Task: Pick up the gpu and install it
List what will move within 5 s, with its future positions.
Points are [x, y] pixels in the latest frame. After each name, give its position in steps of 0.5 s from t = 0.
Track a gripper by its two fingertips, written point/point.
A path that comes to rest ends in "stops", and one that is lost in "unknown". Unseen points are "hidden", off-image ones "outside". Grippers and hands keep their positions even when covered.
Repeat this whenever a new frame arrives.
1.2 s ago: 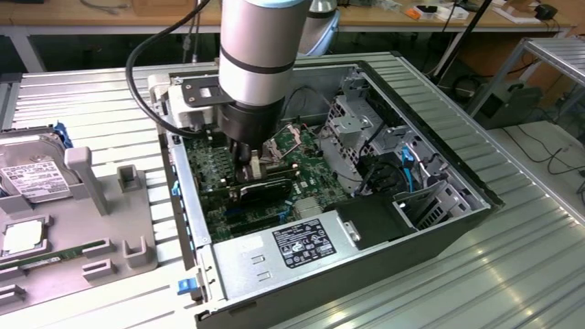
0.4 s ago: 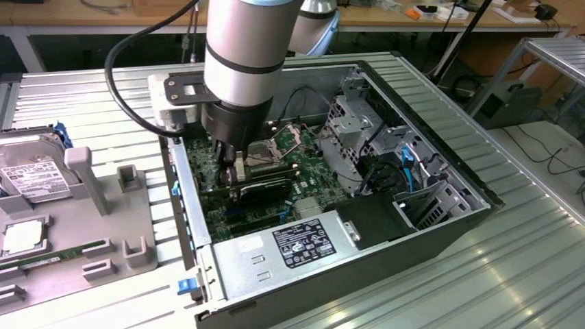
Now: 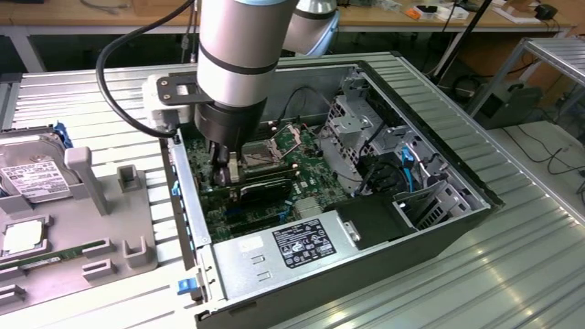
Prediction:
gripper: [216, 181]/[216, 181] [209, 181]/[209, 181] [205, 180]/[205, 181] [201, 181]/[201, 182] stops

